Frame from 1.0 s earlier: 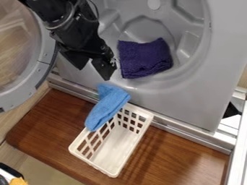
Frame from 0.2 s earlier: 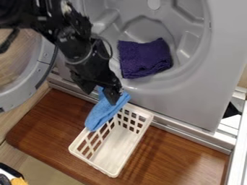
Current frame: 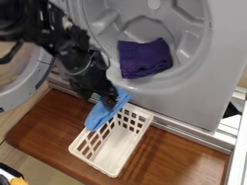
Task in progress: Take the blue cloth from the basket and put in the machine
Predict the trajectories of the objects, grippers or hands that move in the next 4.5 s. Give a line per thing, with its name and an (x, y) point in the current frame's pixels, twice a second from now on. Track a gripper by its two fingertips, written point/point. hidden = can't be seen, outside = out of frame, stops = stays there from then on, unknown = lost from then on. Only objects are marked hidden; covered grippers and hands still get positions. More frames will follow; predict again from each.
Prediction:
blue cloth: (107, 106) (107, 106) (107, 106) (103, 105) (98, 94) (110, 57) (132, 35) (142, 42) (146, 47) (150, 52)
black robot gripper: (86, 100)/(110, 111) (84, 111)/(107, 122) (84, 113)/(105, 124) (89, 114)/(98, 119) (88, 102)/(92, 104) (103, 65)/(107, 67) (134, 39)/(137, 40) (147, 43)/(155, 44) (148, 55)/(165, 56) (149, 64)/(172, 66)

